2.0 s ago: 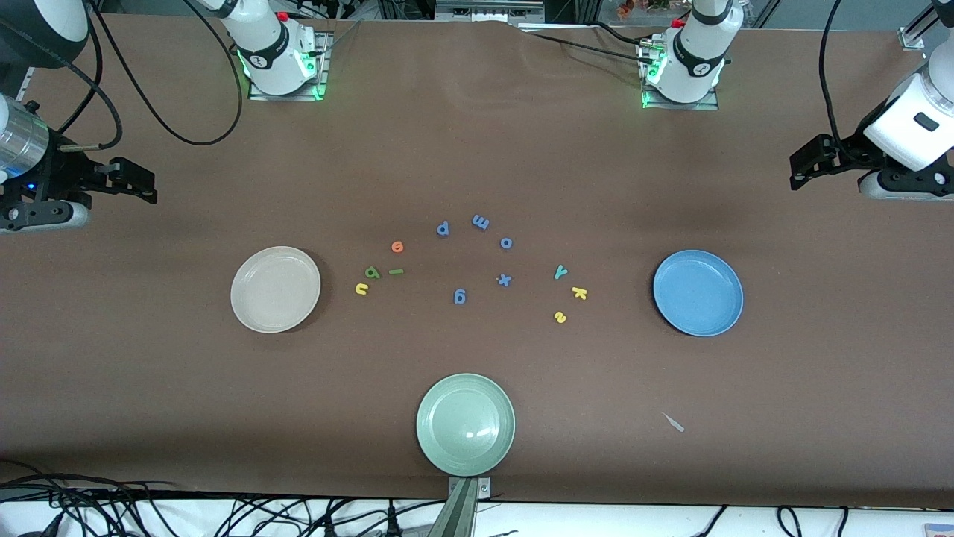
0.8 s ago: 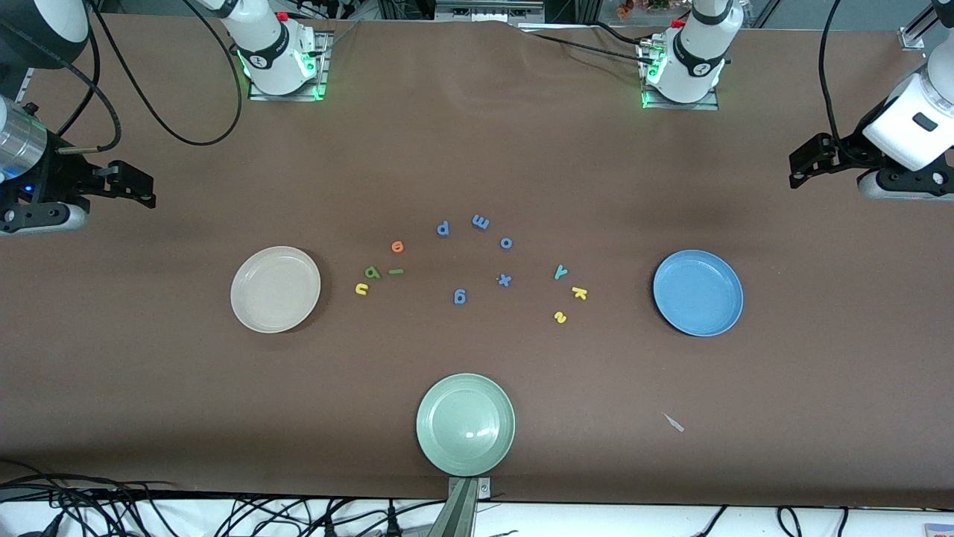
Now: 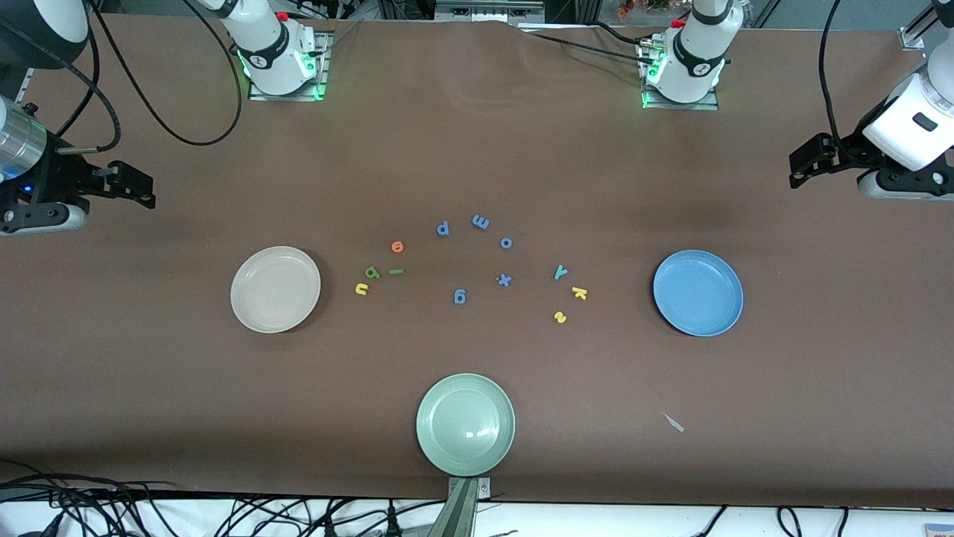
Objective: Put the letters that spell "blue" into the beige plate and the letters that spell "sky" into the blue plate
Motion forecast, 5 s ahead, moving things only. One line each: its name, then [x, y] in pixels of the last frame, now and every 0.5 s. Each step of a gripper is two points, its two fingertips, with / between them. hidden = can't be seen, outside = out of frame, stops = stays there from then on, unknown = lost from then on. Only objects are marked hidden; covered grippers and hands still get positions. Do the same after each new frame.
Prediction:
robot's left gripper: [793, 182]/[854, 184] [793, 182]/[854, 184] [793, 182]/[854, 184] [793, 182]/[854, 184] [793, 182]/[854, 184] [793, 182]/[854, 184] [793, 182]/[854, 184] [793, 182]/[854, 184] [786, 179]/[847, 181] [698, 199]/[752, 209] [641, 252]/[690, 251]
robot's right gripper: [92, 209]/[151, 204] [92, 209]/[151, 204] [89, 209]/[148, 205] [84, 209]/[140, 206] [88, 209]/[145, 206] [88, 209]/[145, 206] [88, 210]/[145, 206] [88, 210]/[145, 206] [88, 210]/[145, 206] [90, 211]/[147, 207] [115, 214]/[174, 207]

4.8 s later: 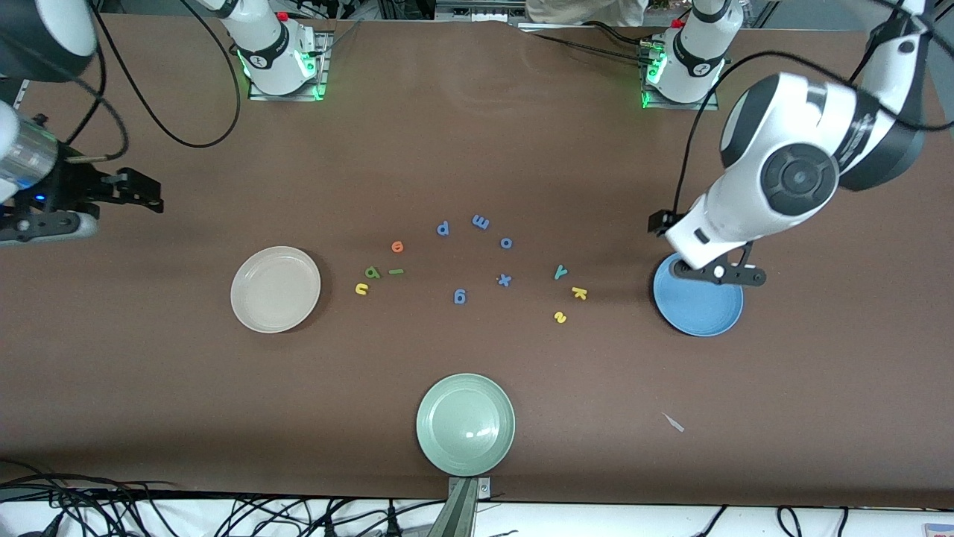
yellow letter k: [580, 292] hidden hidden hidden hidden hidden hidden [645, 282] [678, 286] [695, 286] hidden
robot's left gripper: [661, 231]/[711, 236] [610, 276]/[652, 262] [578, 299]/[606, 270] [571, 302]/[586, 268] [571, 302]/[582, 273] [576, 297]/[580, 283] [581, 296]/[584, 287] [631, 288]/[636, 279] [697, 291]/[704, 283] [685, 294]/[700, 278] [634, 287]/[670, 266]
robot's right gripper: [102, 214]/[160, 208] [99, 202]/[158, 194] [139, 224]/[191, 215] [239, 268]/[286, 264] [265, 286]/[308, 284] [311, 295]/[350, 296] [331, 299]/[368, 302] [340, 298]/[376, 302] [346, 296]/[373, 300] [353, 294]/[358, 295] [322, 294]/[328, 295]

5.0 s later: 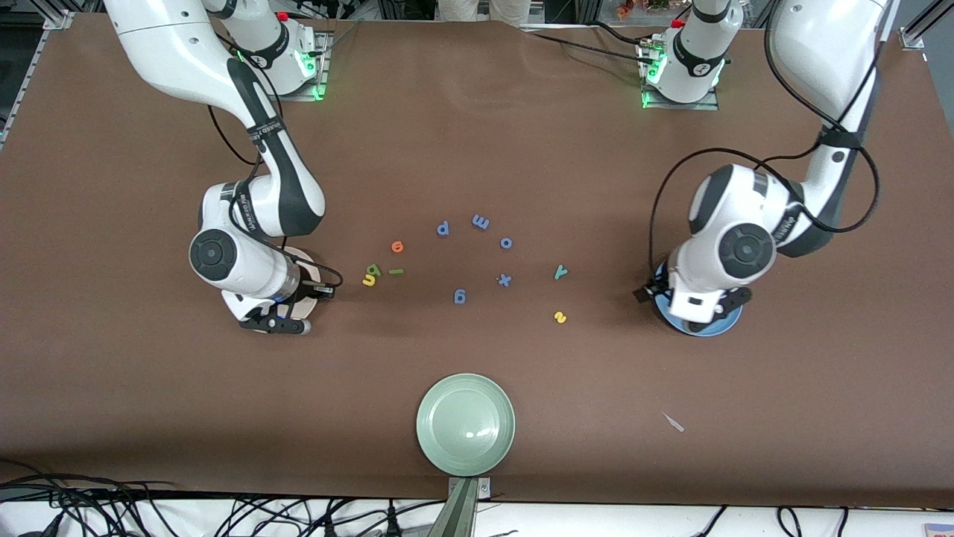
yellow letter u: [368, 280] hidden hidden hidden hidden hidden hidden hidden [297, 292] stops
teal letter y: [560, 272] [560, 272] hidden hidden hidden hidden hidden hidden hidden [674, 289] hidden
robot's left gripper: [641, 289]/[676, 267] [579, 256]/[620, 256] [548, 258]/[584, 271] [547, 264]/[570, 274] [554, 269]/[564, 274] [562, 270]/[571, 274] [632, 274]/[642, 278] [675, 280]/[684, 285] [650, 275]/[682, 292] [599, 282]/[641, 287] [564, 306]/[601, 290]
robot's right gripper: [318, 295]/[325, 296] [356, 287]/[372, 290] [356, 284]/[380, 288] [361, 284]/[377, 286] [361, 286]/[371, 288] [308, 289]/[319, 289] [292, 285]/[313, 285] [332, 279]/[355, 283] [357, 279]/[379, 284] [359, 278]/[380, 284] [362, 272]/[383, 278]

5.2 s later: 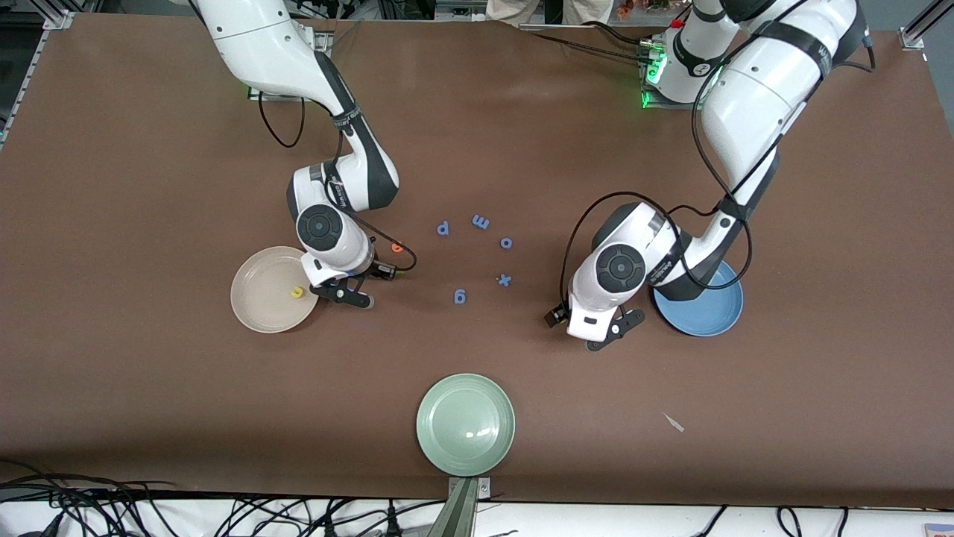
robot's left gripper: [556, 317]/[588, 295] [540, 322]/[567, 301] [552, 320]/[564, 310] [556, 319]/[563, 314] [584, 308]/[592, 302] [668, 298]/[678, 293] [691, 305]/[700, 302] [682, 310]/[706, 300] [682, 299]/[726, 283] [710, 254]/[765, 244] [753, 233]/[811, 236]
robot's right gripper: [363, 271]/[384, 277] [362, 268]/[383, 275] [365, 269]/[379, 273] [357, 270]/[371, 273] [294, 277]/[310, 277] [276, 275]/[302, 275] [301, 274]/[328, 277] [360, 276]/[385, 282] [376, 277]/[399, 284] [383, 274]/[402, 282] [388, 275]/[398, 280]

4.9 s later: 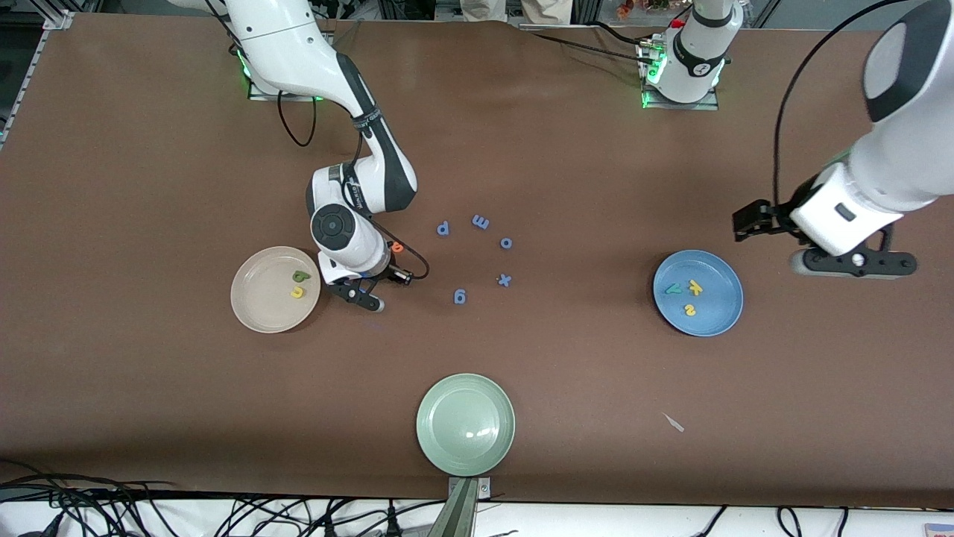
robot's left gripper: [738, 235]/[796, 237] [760, 223]/[820, 226] [766, 210]/[824, 212] [766, 210]/[825, 212] [760, 201]/[816, 202] [764, 197]/[819, 199] stops
robot's right gripper: [386, 274]/[400, 281] [392, 277]/[395, 278] [365, 278]/[369, 279] [286, 285]/[289, 285] [269, 283]/[294, 283] [342, 263]/[368, 270] [387, 251]/[411, 259] stops

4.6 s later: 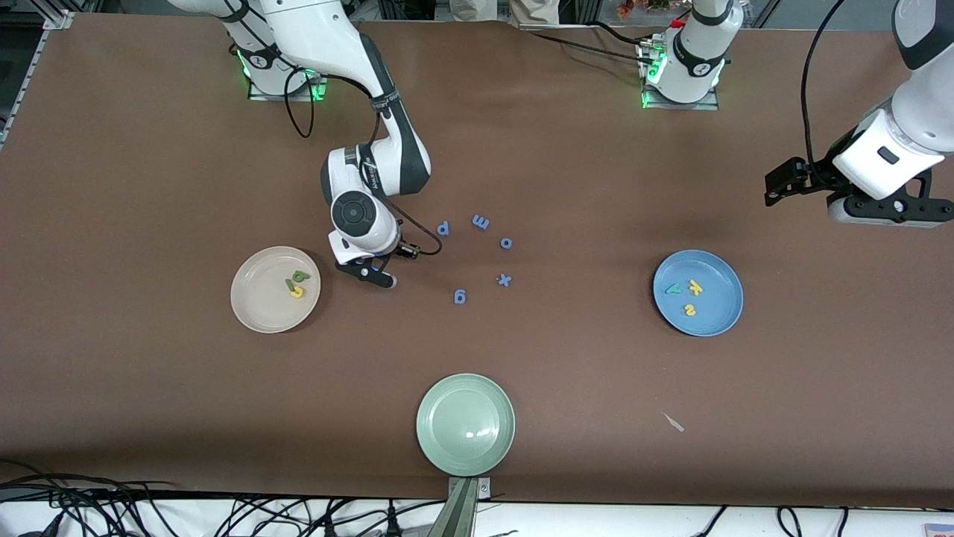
robot's right gripper: [384, 245]/[406, 254] [389, 246]/[406, 253] [390, 248]/[401, 252] [313, 258]/[326, 260] [273, 268]/[288, 269] [266, 275]/[299, 278] [241, 279]/[277, 282] [189, 269]/[237, 269] [99, 209]/[153, 210] [79, 184]/[135, 185] [78, 185]/[136, 185]

